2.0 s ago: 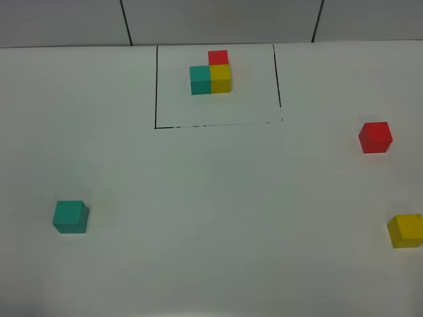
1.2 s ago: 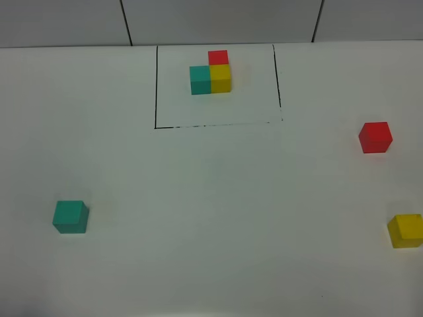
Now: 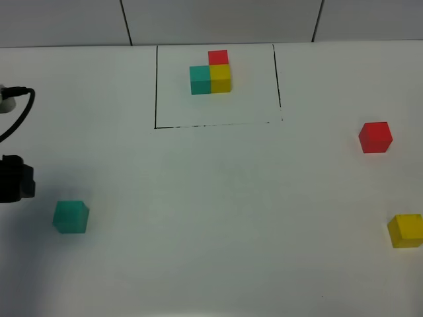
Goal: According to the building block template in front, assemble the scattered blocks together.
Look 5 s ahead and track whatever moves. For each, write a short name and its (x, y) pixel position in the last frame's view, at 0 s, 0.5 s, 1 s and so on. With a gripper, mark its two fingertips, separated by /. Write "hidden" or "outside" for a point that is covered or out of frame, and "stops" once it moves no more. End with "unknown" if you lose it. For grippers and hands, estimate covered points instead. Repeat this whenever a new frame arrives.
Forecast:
teal cube: (71, 217) (71, 217) (71, 217) (71, 217) (71, 217) (71, 214) (75, 203) (129, 174) hidden (223, 176) (226, 171)
left gripper: (28, 195)/(0, 197) (76, 211)/(23, 211) (81, 211)/(28, 213) (87, 214)/(34, 216) (95, 223)/(46, 226) (89, 223)/(55, 224) (89, 212)/(56, 209) (147, 188)/(136, 171) (212, 193)/(208, 169) (221, 197)/(223, 169) (224, 193)/(226, 166)

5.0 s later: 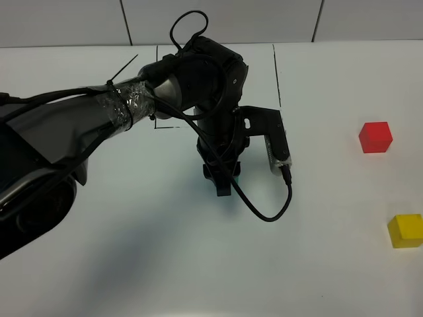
teal cube: (226, 171) (226, 182) stops
left gripper: (224, 193)/(226, 166) (226, 205)/(226, 176) (227, 206)/(227, 176) (227, 206)/(227, 176) (224, 206)/(226, 172) (219, 195)/(224, 159) (214, 175)/(221, 143) (164, 133)/(153, 111) (88, 95)/(70, 83) (18, 90)/(11, 82) outside

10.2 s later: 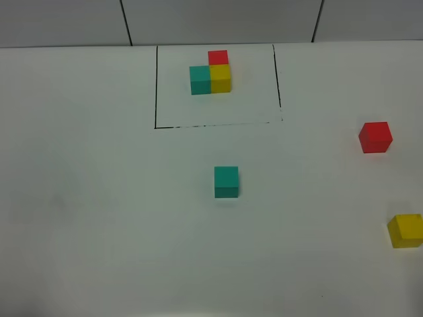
yellow cube: (406, 230) (406, 230) (406, 230) (406, 230) (406, 230) (406, 230) (406, 230) (388, 213) (340, 177) (304, 167) (285, 172)
right gripper: outside outside (402, 218)/(422, 217) (400, 228)/(422, 227) (390, 238)/(422, 236) (384, 247)/(422, 243) (391, 248)/(420, 237) (387, 237)/(397, 212) (355, 211)/(349, 176) (323, 195)/(313, 165) (302, 195)/(293, 169)

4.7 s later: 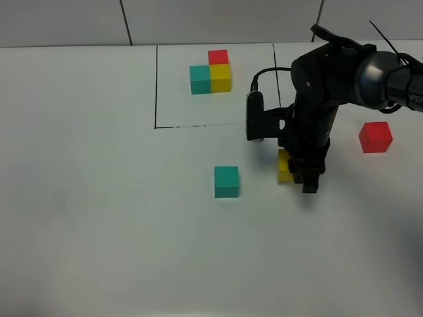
yellow cube: (291, 166) (280, 176) (268, 178) (264, 180) (261, 181) (258, 183) (256, 184) (256, 183) (254, 183) stops
right gripper: (309, 190)/(299, 164) (297, 199)/(288, 172) (286, 202)/(276, 174) (280, 201)/(272, 175) (278, 203)/(269, 176) (275, 204)/(266, 177) (273, 205)/(264, 178) (272, 205)/(264, 178) (271, 205)/(263, 178) stops

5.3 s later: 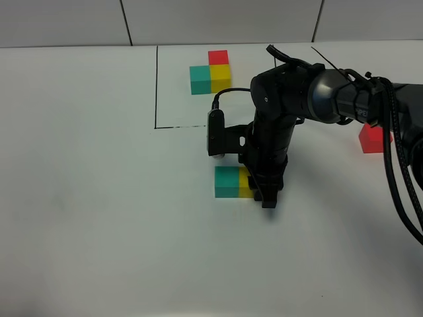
red cube: (375, 137) (375, 137) (375, 137) (375, 137) (375, 137) (375, 137) (375, 137) (375, 137) (372, 135) (366, 129) (360, 124)
right gripper: (268, 205)/(259, 176) (268, 205)/(259, 176) (269, 205)/(259, 176) (263, 204)/(259, 167) (307, 164)/(330, 141) (350, 127)/(400, 116) (366, 128)/(417, 122) (358, 127)/(408, 120) (354, 129)/(399, 123) (349, 126)/(388, 121) (345, 122)/(378, 120)

